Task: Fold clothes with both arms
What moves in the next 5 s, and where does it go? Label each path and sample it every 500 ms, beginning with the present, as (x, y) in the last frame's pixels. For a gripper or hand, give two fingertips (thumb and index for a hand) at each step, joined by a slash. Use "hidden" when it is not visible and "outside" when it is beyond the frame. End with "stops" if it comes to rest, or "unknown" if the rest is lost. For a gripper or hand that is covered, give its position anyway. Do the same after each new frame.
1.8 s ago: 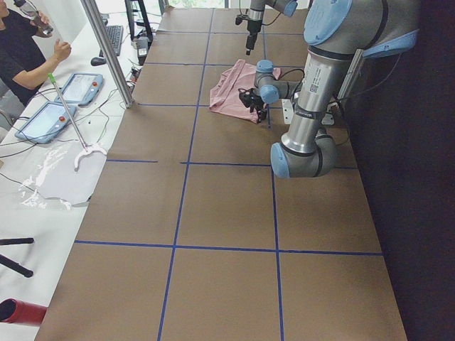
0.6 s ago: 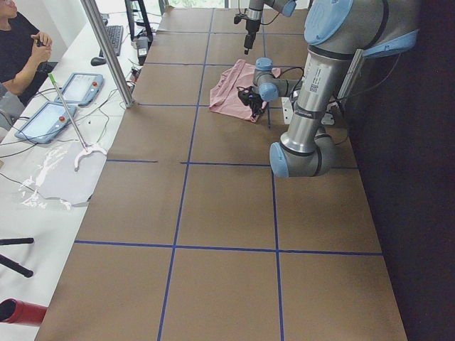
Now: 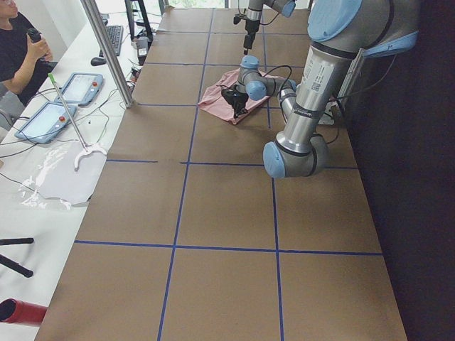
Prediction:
pink shirt: (233, 95) (223, 100) (213, 105) (209, 107) stops
clear water bottle: (38, 45) (29, 63) (19, 80) (13, 103) (8, 128) (4, 148) (4, 154) stops
hand on the left: (30, 37)/(42, 39) (21, 54)/(30, 55) (12, 71)/(18, 72) (10, 93)/(14, 95) (11, 117)/(14, 122) (11, 135)/(14, 141) outside outside (31, 39)/(33, 43) (5, 14)/(6, 10) (6, 15)/(3, 11)
hand on the right: (45, 54)/(45, 59) (49, 57)/(51, 62) (52, 60)/(58, 65) (52, 61)/(59, 67) (52, 61)/(59, 67) (51, 61)/(58, 67) (51, 61)/(58, 67) (47, 62)/(51, 69) (44, 68)/(45, 74) (42, 75)/(43, 81) (41, 76)/(42, 81)
robot's left gripper: (235, 118)/(235, 118) (206, 119)/(206, 118) (175, 118)/(175, 117) (163, 114)/(163, 114) (159, 119)/(158, 109) (181, 119)/(177, 105) (228, 121)/(219, 109) (259, 128)/(247, 119) (260, 129)/(249, 121) (258, 129)/(247, 120) (256, 129)/(246, 122)
robot's right gripper: (246, 55)/(250, 50) (245, 54)/(249, 49) (244, 53)/(248, 49) (243, 53)/(248, 48) (240, 53)/(245, 49) (237, 54)/(241, 50) stops

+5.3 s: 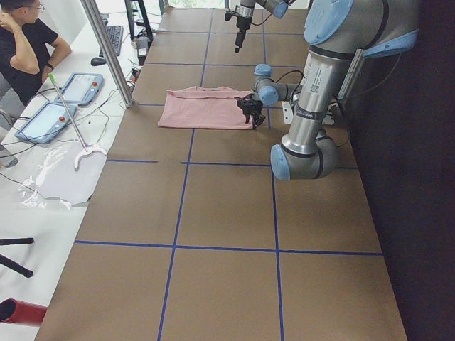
hand on the left: (7, 16)/(2, 12) (23, 27)/(20, 24) (39, 39)/(38, 36) (48, 45)/(47, 42) stops
robot's left gripper: (254, 129)/(247, 124) (251, 125)/(250, 124) (250, 121)/(250, 121) (249, 119)/(249, 118) (249, 119)/(249, 119) (249, 119)/(249, 119) (249, 119)/(249, 119) (249, 118)/(249, 118) (248, 118)/(248, 118) stops
robot's right gripper: (237, 53)/(240, 49) (237, 54)/(240, 49) (237, 55)/(240, 50) (237, 71)/(243, 66) (238, 87)/(246, 81) (239, 96)/(247, 89) (240, 98)/(248, 91) (241, 99)/(248, 92) (244, 98)/(246, 96) (244, 97)/(245, 96) (245, 92)/(245, 91)

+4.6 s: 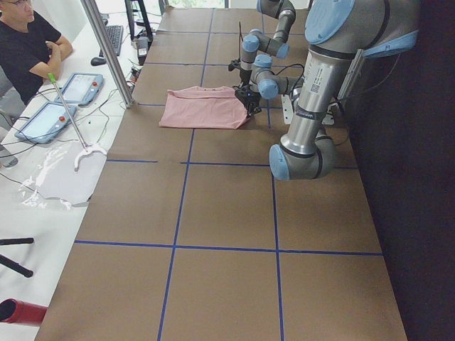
pink shirt: (206, 108) (213, 107) (222, 105) (229, 105) (224, 107) (219, 109) (212, 108) (208, 108) (205, 107) stops
robot's left gripper: (248, 117)/(248, 117) (251, 113)/(251, 113) (268, 105)/(268, 104) (268, 99)/(268, 99) (244, 103)/(243, 103) (234, 109)/(233, 109) (212, 112)/(212, 112) (189, 119)/(184, 109) (186, 119)/(180, 105) (163, 132)/(164, 115) (137, 162)/(149, 147)
robot's right gripper: (244, 97)/(245, 96) (246, 90)/(246, 89) (252, 82)/(253, 81) (257, 80)/(257, 79) (244, 81)/(244, 80) (234, 85)/(234, 85) (205, 89)/(205, 89) (176, 92)/(181, 90) (165, 80)/(176, 77) (171, 43)/(177, 37) (202, 3)/outside

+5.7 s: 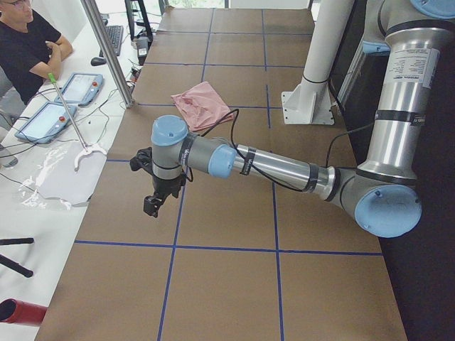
robot's left gripper: (155, 215)/(174, 198) (167, 242)/(184, 222) (180, 253)/(194, 231) (180, 249)/(194, 226) (181, 248)/(195, 226) (184, 248)/(193, 224) (185, 247)/(193, 223) (185, 246)/(193, 222) stops
robot's right gripper: outside outside (230, 4)/outside (226, 7)/(227, 1) (223, 10)/(225, 5) stops

